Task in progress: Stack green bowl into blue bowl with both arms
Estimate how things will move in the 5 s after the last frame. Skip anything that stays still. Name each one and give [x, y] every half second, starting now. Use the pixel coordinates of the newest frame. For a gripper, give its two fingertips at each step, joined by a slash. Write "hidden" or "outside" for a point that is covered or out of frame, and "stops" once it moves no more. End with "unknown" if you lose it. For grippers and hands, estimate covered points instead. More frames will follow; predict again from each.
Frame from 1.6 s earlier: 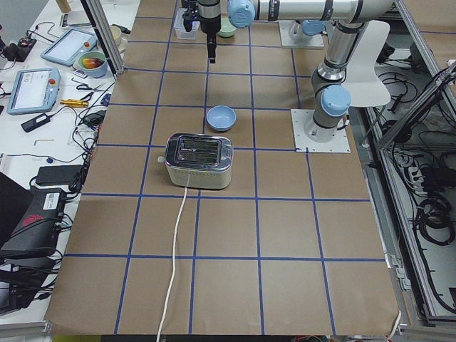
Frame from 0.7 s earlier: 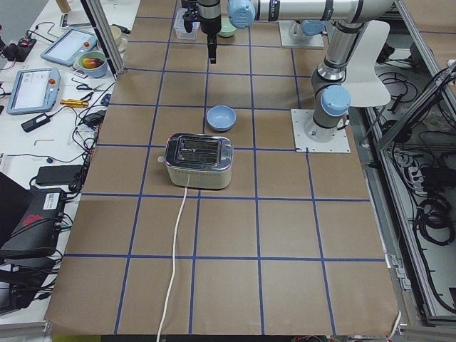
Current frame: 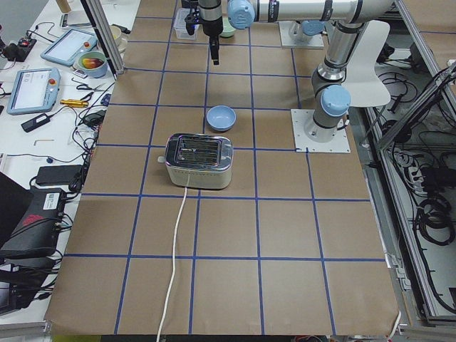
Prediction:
blue bowl: [221, 118] [221, 118] [221, 118] [221, 118] [221, 118] [221, 118] [221, 118] [221, 118] [221, 118] [218, 113] [211, 101]
robot's left gripper: [217, 65]/[217, 50] [219, 65]/[219, 51] [219, 65]/[219, 51] [219, 65]/[219, 51] [218, 67]/[218, 53] [218, 80]/[217, 65] [220, 101]/[216, 86] [222, 118]/[219, 103] [224, 127]/[221, 112] [223, 132]/[221, 119] [221, 128]/[220, 127]

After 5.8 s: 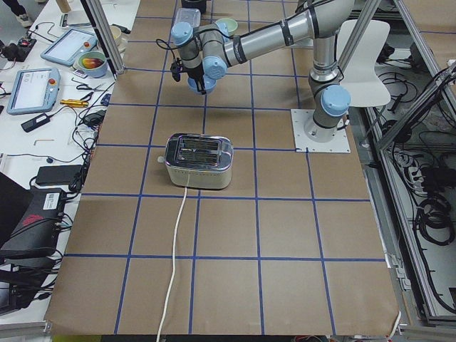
blue bowl: [202, 83] [205, 72] [208, 65] stops
robot's left gripper: [205, 95]/[205, 95] [207, 75]/[207, 75] [212, 75]/[212, 74] [213, 74]/[212, 70] [202, 73]/[203, 60] [196, 77]/[198, 63] [197, 80]/[199, 67] [198, 81]/[199, 67] [198, 80]/[200, 67] [198, 81]/[200, 67] [197, 85]/[199, 71]
robot's right gripper: outside outside outside outside [219, 4]/outside [217, 19]/[219, 8] [225, 34]/[227, 22] [228, 38]/[229, 27] [230, 34]/[230, 31] [227, 26]/[227, 25] [213, 11]/[213, 11]

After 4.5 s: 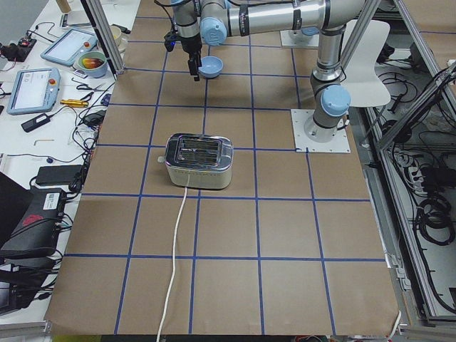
robot's left gripper: [198, 81]/[200, 67] [197, 85]/[199, 72] [198, 87]/[201, 73] [199, 87]/[202, 73] [201, 88]/[204, 74] [201, 88]/[204, 74] [201, 87]/[203, 73] [203, 80]/[204, 67] [210, 69]/[212, 56] [220, 58]/[221, 44] [225, 58]/[226, 44]
robot's right gripper: [226, 25]/[226, 24] [212, 12]/[212, 11] [206, 31]/[206, 31] [208, 53]/[208, 53] [211, 63]/[211, 63] [211, 66]/[214, 62] [206, 59]/[212, 47] [204, 27]/[207, 16] [210, 0]/outside outside outside

